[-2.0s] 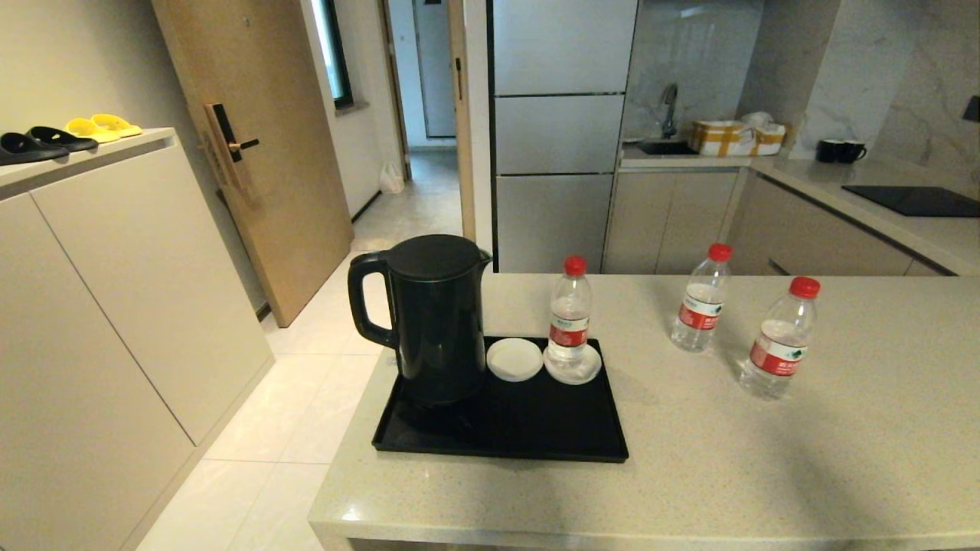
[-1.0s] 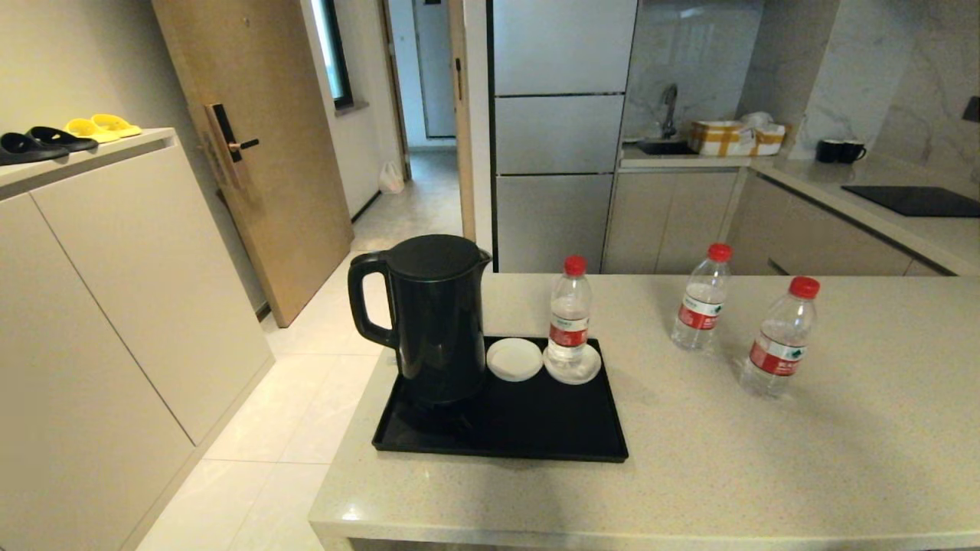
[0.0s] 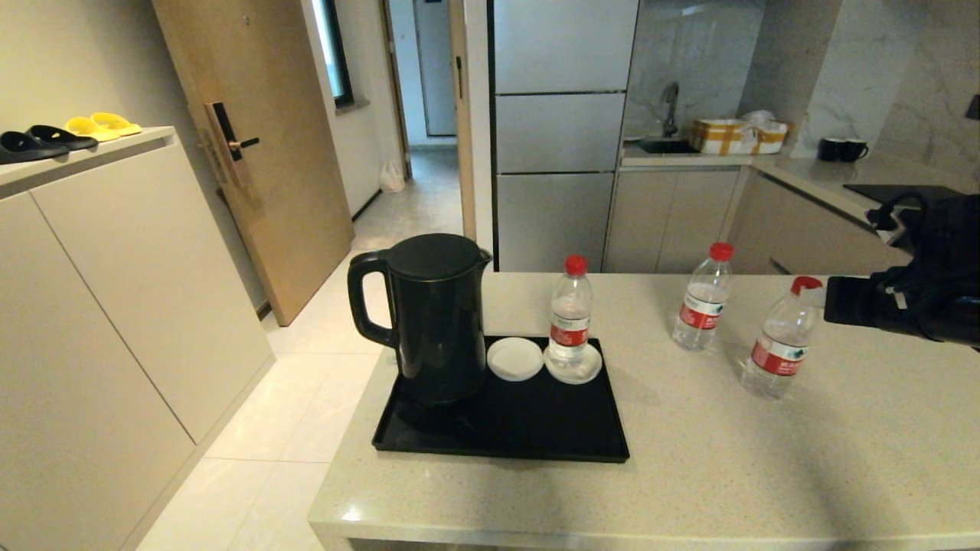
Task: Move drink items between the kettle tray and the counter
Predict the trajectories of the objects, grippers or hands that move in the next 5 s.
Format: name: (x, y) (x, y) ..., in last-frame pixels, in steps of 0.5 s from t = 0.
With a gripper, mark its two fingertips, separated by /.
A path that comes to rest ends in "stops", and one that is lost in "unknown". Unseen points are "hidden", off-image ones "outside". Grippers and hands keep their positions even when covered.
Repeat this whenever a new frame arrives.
red-capped water bottle: (779, 340) (779, 340) (779, 340) (773, 333) (767, 327) (703, 338) (600, 360) (536, 373) (522, 376) stops
robot's right gripper: (797, 293)/(839, 296) (771, 314)/(833, 318) (744, 317)/(809, 321) (737, 318)/(789, 322) (745, 320)/(776, 323) (661, 298)/(691, 300) (540, 337)/(571, 329) (507, 357)/(538, 350) (497, 368)/(534, 359) (491, 384)/(544, 367) (515, 421)/(573, 390)

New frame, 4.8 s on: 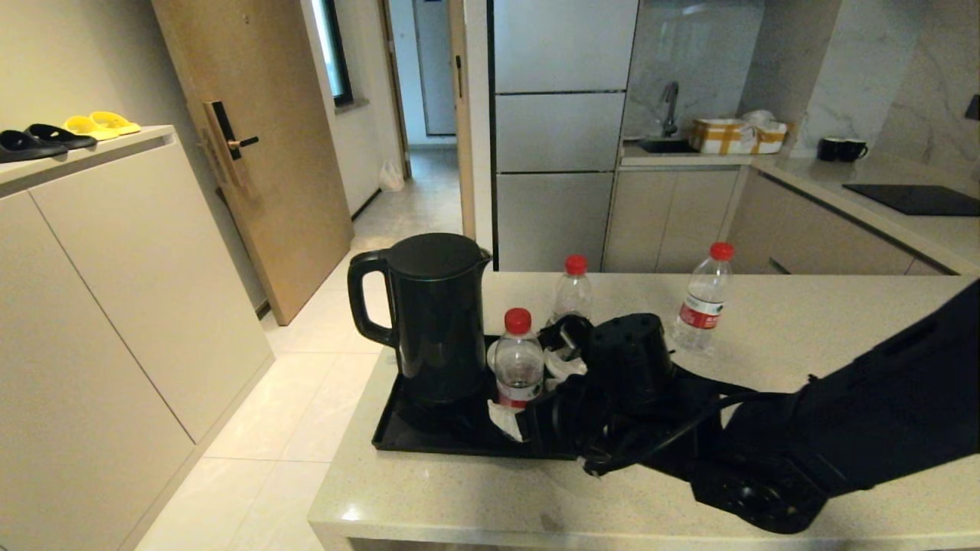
red-capped water bottle: (701, 298) (701, 298) (701, 298) (701, 298) (701, 298) (701, 298) (701, 298) (700, 298) (695, 297) (691, 296) (670, 302)
robot's right gripper: (492, 406)/(550, 379) (588, 356)/(650, 341) (728, 294)/(770, 298) (744, 302)/(746, 302) (731, 291)/(735, 292) (710, 289)/(750, 296) (700, 276)/(751, 287) (683, 271)/(736, 282) (670, 275)/(721, 284) (676, 284)/(703, 288) (650, 287)/(679, 286)

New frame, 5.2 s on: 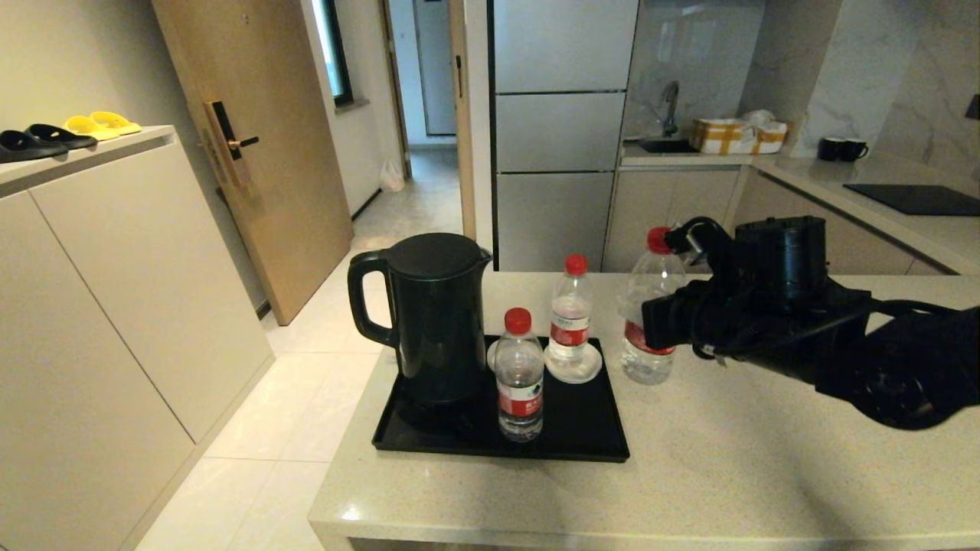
red-capped water bottle: (652, 308) (629, 329) (579, 347) (571, 361) stops
robot's right gripper: (626, 301)/(657, 292) (600, 321)/(634, 306) (556, 334)/(586, 328) (551, 355)/(580, 349) (546, 360)/(590, 351) (549, 349)/(605, 337) (586, 296)/(654, 286) (790, 252)/(838, 254) outside stops

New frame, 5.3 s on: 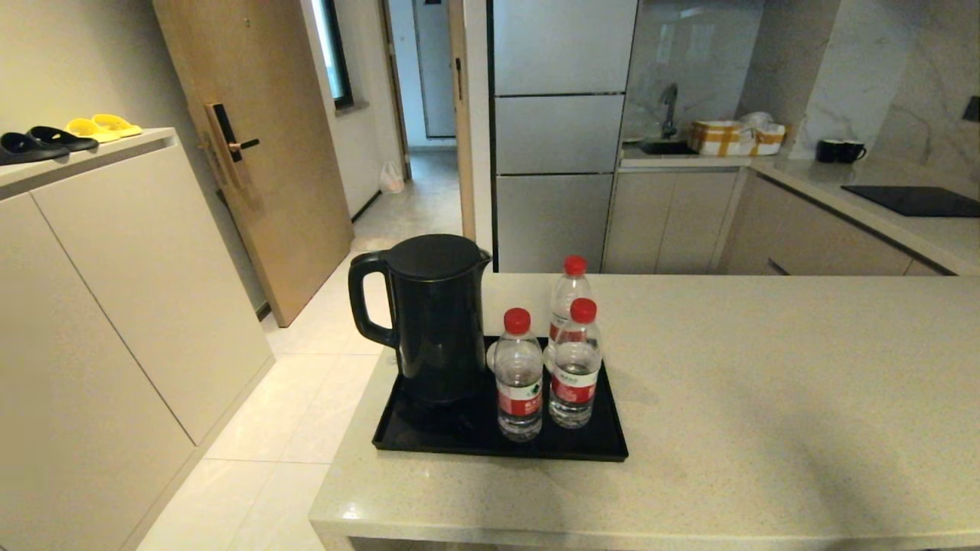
red-capped water bottle: (576, 366) (576, 366) (576, 366) (576, 366) (576, 366) (576, 366) (576, 366) (576, 366) (576, 366) (579, 365) (633, 348)
robot's right gripper: outside outside outside outside (861, 333)/(863, 333) (644, 343)/(653, 340) (584, 373)/(625, 357) (569, 371)/(621, 350) (542, 361)/(597, 343) (551, 360)/(585, 350) (620, 304)/(650, 300)

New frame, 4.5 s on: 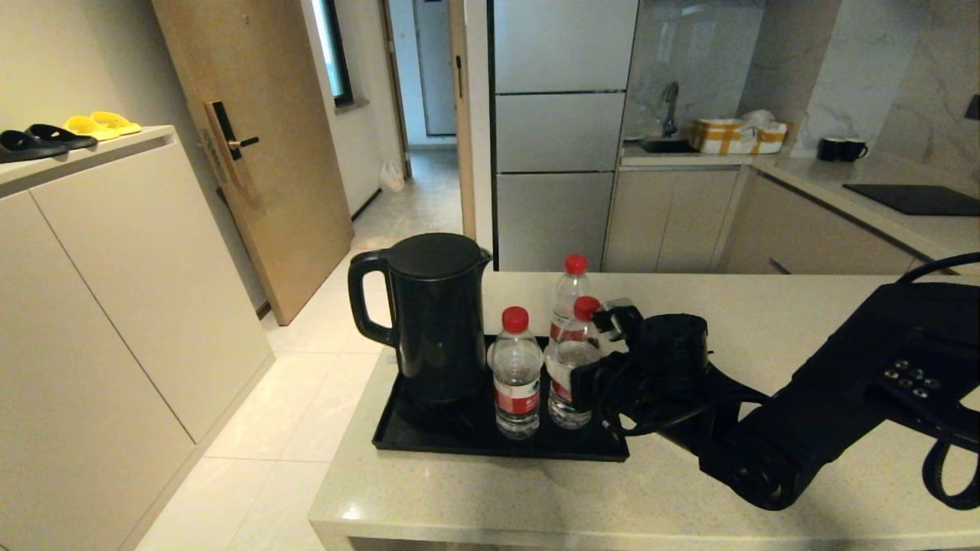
red-capped water bottle: (576, 366) (629, 349) (683, 332) (714, 330) (664, 381) (661, 382) (675, 377) (676, 368) (679, 368) (684, 376) (684, 376)
robot's right gripper: (550, 361)/(585, 350) (610, 311)/(639, 306) (733, 266)/(768, 269) (688, 322)/(720, 322) (635, 382)/(665, 375) (635, 376)/(664, 369) (648, 373)/(679, 365) (656, 355)/(686, 350) (651, 362)/(691, 356) (658, 369)/(709, 357) (688, 337)/(746, 322)

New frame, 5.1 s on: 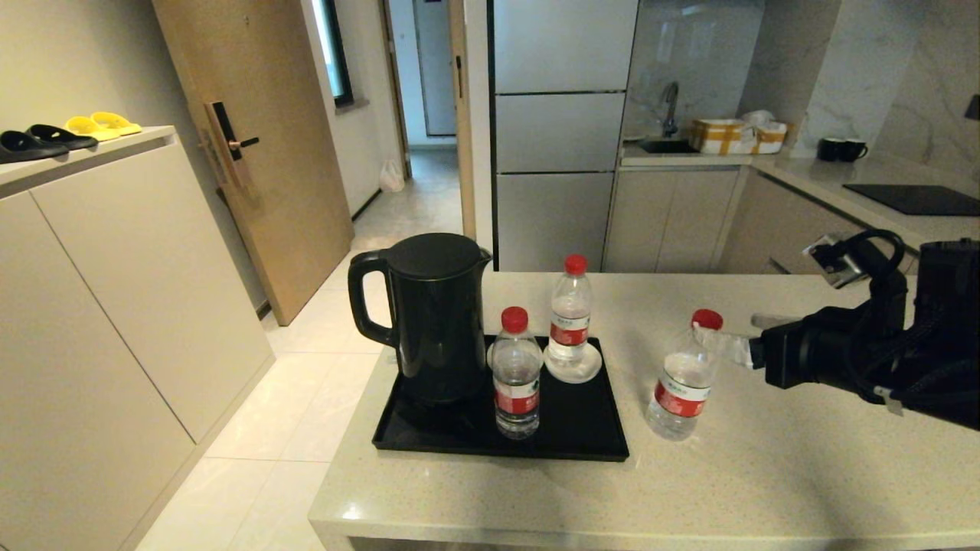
red-capped water bottle: (570, 315) (570, 315) (570, 315) (570, 315) (570, 315) (570, 315) (570, 315) (570, 315) (572, 315) (574, 298) (576, 270)
robot's right gripper: (692, 331)/(751, 315) (713, 292)/(745, 285) (625, 339)/(627, 339) (555, 317)/(586, 314) (549, 301)/(600, 299) (549, 291)/(607, 292) (539, 292)/(598, 293) (541, 295)/(599, 296) (548, 299)/(594, 299) (558, 298)/(587, 297) (554, 274)/(587, 273)

